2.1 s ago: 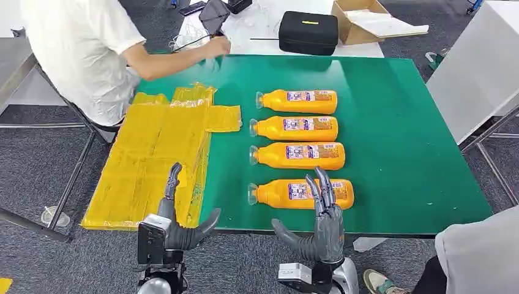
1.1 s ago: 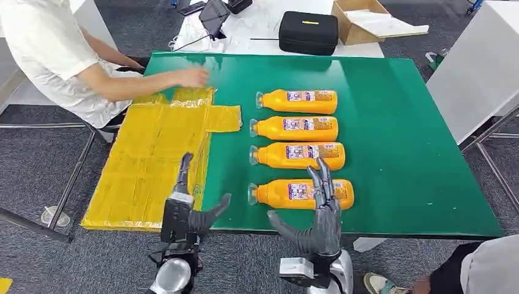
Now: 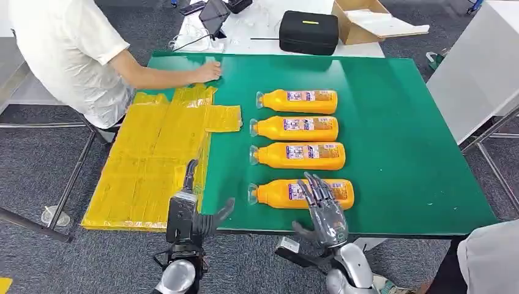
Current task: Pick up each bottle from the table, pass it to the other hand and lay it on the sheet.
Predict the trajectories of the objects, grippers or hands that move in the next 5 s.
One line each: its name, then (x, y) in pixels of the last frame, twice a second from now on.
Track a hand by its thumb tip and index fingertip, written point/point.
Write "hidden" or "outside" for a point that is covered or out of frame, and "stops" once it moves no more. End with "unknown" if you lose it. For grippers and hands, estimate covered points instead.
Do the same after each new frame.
orange detergent bottle: (302, 194) (302, 194) (302, 193) (303, 190) (303, 183) (302, 177) (296, 179) (289, 183) (290, 180) (293, 173) (282, 173)
left robot hand: (233, 199)/(195, 161) (234, 199)/(197, 159) (235, 199)/(198, 158) (235, 198)/(197, 158) (234, 197)/(196, 156) (236, 195)/(199, 154) (241, 196)/(205, 153) (243, 196)/(207, 153) (239, 200)/(207, 161) (234, 210)/(208, 174) (235, 211)/(210, 175)
right robot hand: (294, 223)/(299, 182) (301, 217)/(305, 174) (307, 213)/(311, 169) (309, 210)/(314, 166) (312, 200)/(314, 161) (315, 190)/(312, 161) (313, 191)/(305, 165) (307, 196)/(299, 170) (302, 197)/(303, 168) (296, 194)/(309, 162) (284, 197)/(300, 163)

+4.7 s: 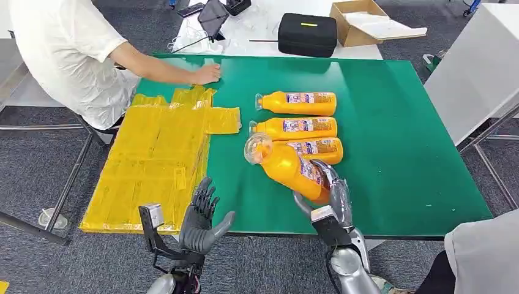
orange detergent bottle: (294, 171) (272, 176) (242, 183) (220, 186) (212, 179) (200, 174) (177, 169) (170, 173) (181, 175) stops
left robot hand: (233, 213)/(208, 178) (236, 209)/(211, 172) (242, 204)/(215, 165) (243, 198)/(214, 157) (235, 188)/(203, 157) (224, 179)/(188, 158) (193, 184)/(170, 150) (185, 187)/(176, 152) (189, 190)/(193, 158) (191, 188)/(196, 151) (188, 195)/(198, 152)
right robot hand: (294, 193)/(311, 161) (277, 200)/(290, 165) (254, 211)/(261, 171) (237, 217)/(238, 174) (230, 217)/(235, 170) (225, 229)/(239, 170) (282, 219)/(312, 158) (318, 213)/(349, 151) (272, 207)/(308, 149) (250, 208)/(294, 153) (247, 208)/(290, 155)
human hand on the right: outside outside outside outside outside outside (495, 125)/(482, 140) (447, 118)/(435, 131) (440, 116)/(429, 131) (451, 116)/(441, 132) (501, 97)/(489, 112)

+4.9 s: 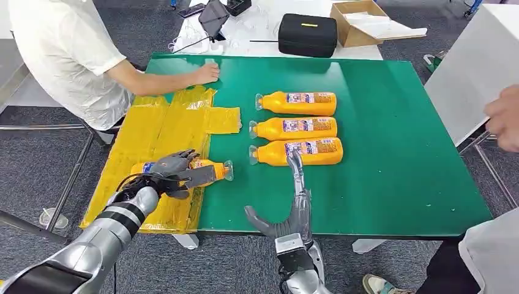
orange detergent bottle: (180, 174) (180, 174) (180, 174) (180, 174) (180, 174) (177, 163) (177, 127) (183, 96) stops
orange detergent bottle: (298, 152) (298, 152) (298, 152) (302, 161) (306, 187) (305, 186) (304, 185) (301, 183) (296, 181) (293, 181) (291, 184)
left robot hand: (187, 195)/(197, 152) (195, 195)/(204, 152) (209, 187)/(208, 141) (232, 203)/(218, 152) (239, 207)/(211, 158) (246, 202)/(215, 153) (254, 198)/(223, 147) (260, 195)/(229, 145) (266, 197)/(237, 145) (262, 202)/(234, 150) (251, 209)/(222, 159)
right robot hand: (247, 208)/(289, 154) (248, 209)/(291, 156) (249, 213)/(289, 163) (263, 234)/(272, 188) (314, 231)/(320, 189) (323, 220)/(327, 176) (323, 208)/(325, 165) (324, 201)/(323, 160) (323, 197)/(321, 159) (320, 200)/(319, 164) (315, 206)/(318, 171)
human hand on the left: (213, 65)/(220, 69) (213, 66)/(220, 70) (249, 132)/(254, 142) (265, 155)/(264, 168) (259, 171)/(257, 187) (216, 145)/(218, 162) (191, 114)/(192, 130) (199, 86)/(198, 98) (202, 86)/(199, 101) (208, 82)/(206, 96) (214, 75)/(218, 87)
human hand on the right: (499, 96)/(486, 111) (517, 102)/(513, 119) outside outside outside outside (504, 62)/(486, 50) (480, 77)/(461, 67) (466, 89)/(450, 79) (470, 84)/(453, 77) (486, 67)/(465, 65)

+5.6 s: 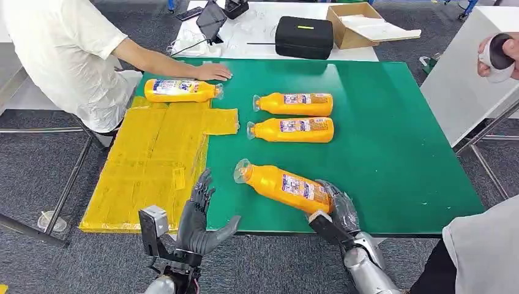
orange detergent bottle: (288, 188) (267, 190) (245, 193) (231, 193) (228, 191) (224, 189) (226, 190) (228, 191) (223, 189) (207, 183) (191, 176)
orange detergent bottle: (292, 129) (293, 129) (293, 129) (294, 129) (294, 129) (294, 129) (294, 129) (294, 129) (295, 133) (298, 142) (302, 151)
left robot hand: (238, 217)/(208, 170) (237, 219)/(208, 173) (235, 221)/(208, 177) (235, 220)/(209, 174) (237, 214)/(213, 162) (240, 209)/(217, 150) (240, 207)/(220, 154) (241, 206)/(222, 158) (235, 203)/(220, 159) (221, 198)/(213, 156) (206, 193)/(205, 152)
right robot hand: (309, 214)/(316, 180) (287, 219)/(295, 182) (265, 223)/(274, 183) (250, 226)/(259, 184) (246, 228)/(254, 185) (242, 229)/(249, 185) (239, 231)/(248, 183) (237, 233)/(246, 180) (244, 232)/(254, 176) (263, 228)/(276, 170) (283, 224)/(298, 164)
human hand on the left: (222, 67)/(232, 76) (223, 66)/(232, 75) (223, 65)/(233, 74) (224, 64)/(233, 73) (224, 64)/(233, 73) (224, 64)/(233, 73) (233, 66)/(242, 75) (243, 67)/(252, 77) (253, 80)/(259, 91) (266, 111)/(262, 123) (279, 141)/(265, 154)
human hand on the right: (504, 47)/(480, 50) outside outside outside outside outside outside outside outside outside (474, 135)/(461, 147)

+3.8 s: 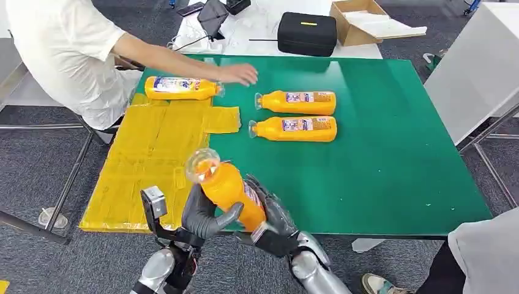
orange detergent bottle: (230, 192) (214, 185) (198, 179) (196, 186) (194, 181) (191, 174) (194, 178) (195, 178) (189, 156) (183, 126) (174, 110)
orange detergent bottle: (294, 129) (297, 138) (301, 148) (302, 170) (304, 179) stops
left robot hand: (241, 205)/(223, 161) (226, 200)/(216, 157) (212, 195)/(208, 154) (210, 202)/(217, 168) (208, 198)/(216, 164) (204, 192)/(212, 155) (211, 195)/(218, 157) (219, 193)/(220, 146) (227, 193)/(209, 143) (226, 197)/(191, 153) (225, 193)/(188, 152)
right robot hand: (236, 234)/(246, 179) (256, 230)/(267, 173) (275, 226)/(289, 166) (271, 220)/(295, 161) (256, 218)/(283, 164) (251, 218)/(276, 167) (254, 223)/(277, 174) (252, 227)/(276, 176) (279, 233)/(286, 189) (330, 228)/(341, 188) (341, 227)/(353, 185)
human hand on the left: (248, 68)/(258, 79) (261, 99)/(261, 110) (274, 129)/(264, 142) (281, 162)/(264, 171) (280, 152)/(273, 161) (255, 115)/(257, 123) (174, 136)/(170, 146) (180, 156)/(173, 168) (174, 141)/(163, 154) (169, 115)/(157, 123) (158, 98)/(150, 112)
human hand on the right: outside outside outside (461, 135)/(448, 148) (454, 131)/(443, 144) (475, 120)/(464, 133) (517, 114)/(513, 122) outside outside outside outside

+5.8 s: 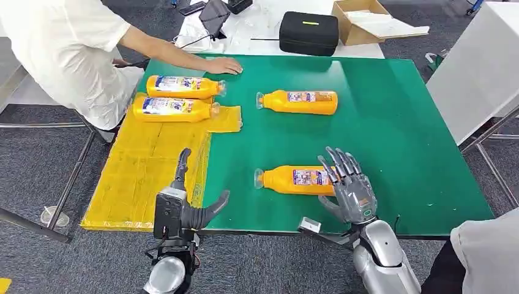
orange detergent bottle: (307, 180) (306, 178) (304, 173) (305, 174) (304, 171) (304, 170) (299, 164) (299, 160) (289, 161) (268, 162) (260, 165)
left robot hand: (228, 191)/(189, 149) (232, 191)/(195, 148) (239, 187)/(204, 143) (243, 186)/(208, 142) (248, 186)/(214, 140) (249, 187)/(215, 140) (250, 188)/(218, 145) (255, 201)/(229, 162) (265, 205)/(240, 167) (274, 198)/(247, 161) (273, 191)/(242, 156)
right robot hand: (319, 197)/(319, 157) (323, 190)/(330, 147) (319, 193)/(320, 149) (318, 194)/(316, 154) (318, 186)/(313, 156) (318, 186)/(313, 156) (311, 183)/(310, 153) (308, 183)/(313, 154) (296, 184)/(302, 153) (277, 185)/(281, 150) (272, 188)/(274, 152)
human hand on the right: outside (508, 42)/(498, 25) (483, 61)/(467, 49) (477, 73)/(464, 60) (478, 69)/(464, 61) (506, 36)/(483, 41) (513, 25)/(487, 29) (516, 31)/(503, 41) outside outside outside

